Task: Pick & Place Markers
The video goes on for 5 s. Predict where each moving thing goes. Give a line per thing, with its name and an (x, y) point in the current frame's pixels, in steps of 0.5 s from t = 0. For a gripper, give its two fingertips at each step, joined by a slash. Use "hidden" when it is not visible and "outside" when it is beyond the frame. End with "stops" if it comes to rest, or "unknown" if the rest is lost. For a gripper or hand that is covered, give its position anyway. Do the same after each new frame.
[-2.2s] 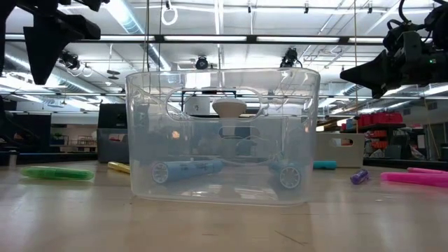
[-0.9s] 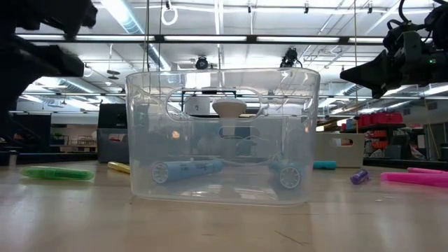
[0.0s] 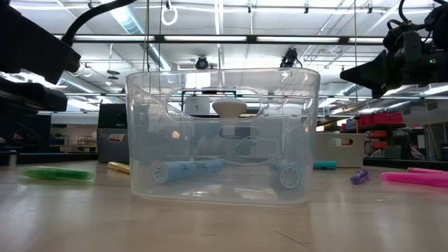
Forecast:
teal marker: hidden hidden hidden hidden hidden (6, 149) (78, 34) (144, 17) hidden hidden hidden
robot's left gripper: outside outside outside outside outside outside (101, 36)/(97, 34) (166, 3)/(163, 3) (200, 12)/(198, 14) outside outside
robot's right gripper: (340, 76)/(340, 77) (340, 76)/(340, 77) (340, 76)/(340, 77) (340, 76)/(340, 77) (340, 76)/(340, 77) (340, 72)/(339, 73) (340, 67)/(339, 71) (347, 54)/(344, 70) (347, 44)/(343, 61) (326, 5)/(321, 22) outside

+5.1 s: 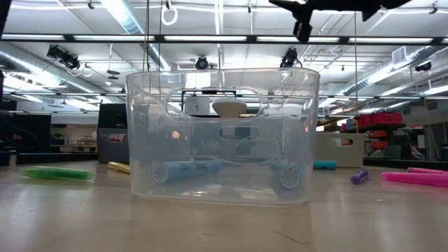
teal marker: hidden hidden hidden hidden hidden hidden (285, 52) (299, 63) (309, 77) (311, 92) (313, 108)
robot's left gripper: outside outside outside outside outside outside outside (204, 7)/(204, 6) stops
robot's right gripper: outside/(268, 0) outside outside outside outside outside (273, 30)/(273, 31) (306, 69)/(307, 69) (313, 79)/(313, 79) (314, 90)/(315, 90) (318, 96)/(319, 96)

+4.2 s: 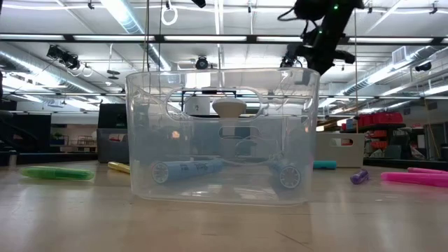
teal marker: (309, 83) (312, 98) (314, 114) hidden hidden hidden hidden hidden hidden hidden hidden
robot's left gripper: (203, 8)/(203, 6) (203, 8)/(203, 6) (203, 8)/(203, 6) (203, 8)/(203, 6) (204, 8)/(203, 6) (205, 7)/(204, 5) (205, 7)/(204, 5) (204, 7)/(204, 5) (204, 7)/(204, 5) (204, 6)/(204, 1) (161, 17)/(151, 4)
robot's right gripper: (308, 82)/(308, 82) (318, 90)/(319, 90) (314, 110)/(315, 110) (316, 142)/(317, 142) (312, 155)/(314, 155) (305, 151)/(317, 151) (303, 126)/(313, 124) (280, 90)/(288, 91) outside/(261, 10) outside outside

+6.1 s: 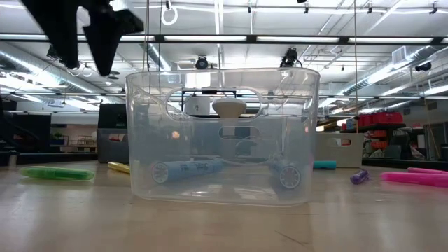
green highlighter: (57, 173) (57, 173) (57, 173) (57, 173) (57, 173) (52, 160) (90, 105) (144, 51) (168, 19) hidden hidden
robot's left gripper: (107, 77)/(76, 68) (99, 125)/(65, 122) (94, 150)/(58, 151) (81, 179)/(41, 187) (78, 180)/(49, 185) (62, 176)/(56, 176) (103, 108)/(99, 109) (154, 52)/(151, 54) (179, 10)/(177, 13) outside outside
robot's right gripper: outside outside outside outside outside outside outside outside outside/(262, 2) outside outside

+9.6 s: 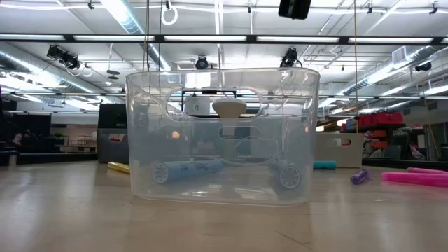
green highlighter: hidden hidden hidden hidden hidden hidden hidden (317, 59) (337, 69) (324, 90) (315, 81)
robot's right gripper: outside outside outside outside outside outside outside (307, 58)/(308, 59) (338, 76)/(339, 76) (325, 95)/(326, 95) (317, 85)/(318, 85)

